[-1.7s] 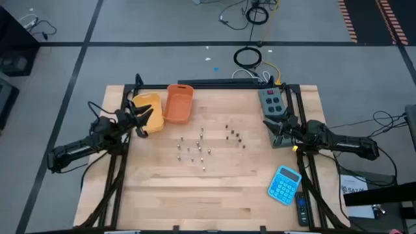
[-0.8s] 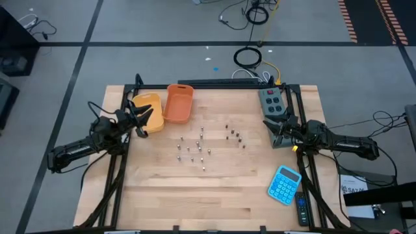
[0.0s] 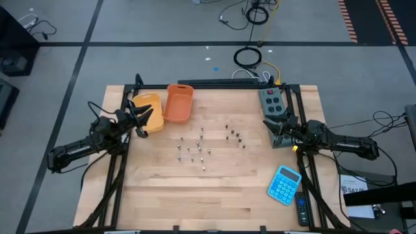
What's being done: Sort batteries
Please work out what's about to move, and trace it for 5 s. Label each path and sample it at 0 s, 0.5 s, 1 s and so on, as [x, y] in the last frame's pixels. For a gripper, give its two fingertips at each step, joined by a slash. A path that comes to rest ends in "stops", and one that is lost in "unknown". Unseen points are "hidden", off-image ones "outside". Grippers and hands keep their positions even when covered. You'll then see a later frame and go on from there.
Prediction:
robot's left gripper: [152, 106]/[154, 110] [152, 106]/[153, 109] [152, 105]/[153, 109] [150, 101]/[152, 105] [153, 104]/[154, 107] [162, 116]/[163, 121] [169, 126]/[170, 133] [172, 147]/[173, 154] [174, 151]/[176, 158] [177, 154]/[180, 160] [178, 154]/[182, 160]
robot's right gripper: [263, 121]/[265, 116] [264, 119]/[266, 114] [264, 119]/[266, 115] [264, 119]/[266, 114] [268, 113]/[269, 110] [259, 122]/[260, 118] [252, 124]/[254, 119] [237, 128]/[240, 123] [235, 134]/[238, 129] stops

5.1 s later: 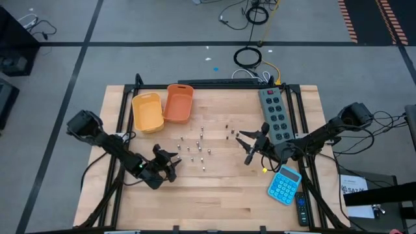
silver battery: [179, 158] [179, 157] [177, 155] hidden hidden hidden [147, 119] stops
robot's left gripper: [178, 154]/[182, 160] [179, 156]/[180, 158] [178, 155]/[179, 156] [160, 130]/[161, 131] [152, 118]/[153, 118] [150, 117]/[155, 120] [169, 138]/[172, 144] [174, 144]/[176, 150] [177, 147]/[179, 153] [179, 145]/[182, 150] [181, 145]/[182, 147]

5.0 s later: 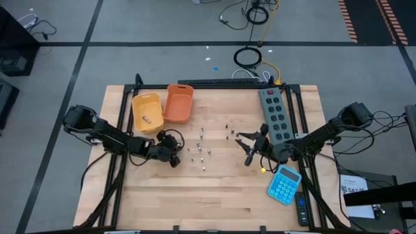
silver battery: [179, 146] hidden hidden hidden hidden [149, 120] [151, 120] [151, 120] hidden hidden hidden
silver battery: [182, 138] [182, 138] [182, 138] [182, 138] [182, 138] [182, 138] [182, 138] [184, 138] [172, 127] hidden [159, 116]
robot's left gripper: [181, 145]/[182, 147] [173, 137]/[175, 139] [156, 120]/[157, 121] [150, 119]/[156, 122] [172, 135]/[175, 142] [179, 136]/[182, 143] [181, 133]/[185, 140] [185, 139]/[185, 140] [174, 126]/[175, 127] [155, 116]/[156, 117] [168, 123]/[172, 130]

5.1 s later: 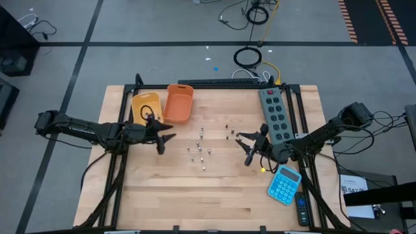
silver battery: [188, 149] [188, 149] [188, 149] hidden hidden hidden hidden [152, 116] stops
robot's left gripper: [174, 127]/[177, 134] [185, 139]/[187, 147] [188, 142]/[190, 150] [188, 145]/[190, 151] [188, 146]/[188, 147] [168, 123]/[169, 124] [154, 120]/[156, 121] [162, 124]/[165, 128] [178, 139]/[179, 144] [186, 154]/[187, 160] [191, 153]/[192, 161]

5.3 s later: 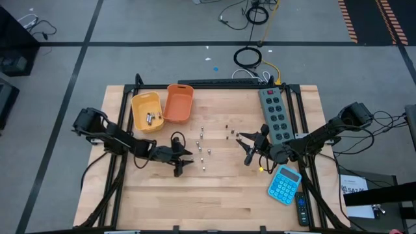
silver battery: [192, 160] [192, 160] [191, 153] hidden hidden hidden [156, 117] stops
dark battery: hidden hidden hidden hidden hidden [244, 146] [240, 146] [230, 145] [220, 144] hidden hidden
robot's left gripper: [193, 154]/[193, 162] [194, 156]/[195, 160] [188, 145]/[188, 146] [159, 121]/[160, 121] [149, 118]/[154, 122] [152, 115]/[160, 121] [152, 115]/[159, 121] [152, 115]/[159, 122] [153, 117]/[160, 124] stops
robot's right gripper: [236, 139]/[240, 133] [236, 139]/[240, 133] [236, 139]/[240, 134] [237, 139]/[240, 134] [237, 143]/[241, 137] [245, 145]/[249, 140] [243, 148]/[247, 143] [242, 144]/[243, 143] [222, 147]/[222, 147] [196, 125]/[196, 124] [174, 108]/[174, 107]

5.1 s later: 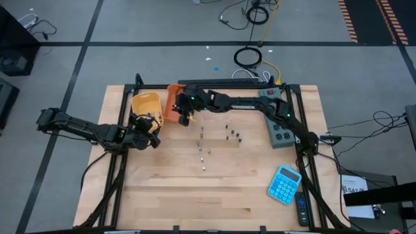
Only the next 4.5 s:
robot's left gripper: [155, 120]/[161, 127] [156, 118]/[163, 125] [160, 121]/[166, 128] [161, 121]/[166, 129] [164, 126]/[169, 135] stops
robot's right gripper: [172, 108]/[173, 106] [178, 113]/[179, 107] [188, 118]/[188, 113] [190, 113]/[190, 107] [214, 126]/[215, 121] [235, 134]/[237, 129] [238, 137]/[241, 133] [237, 139]/[241, 135] [238, 140]/[240, 138] [235, 142]/[235, 141]

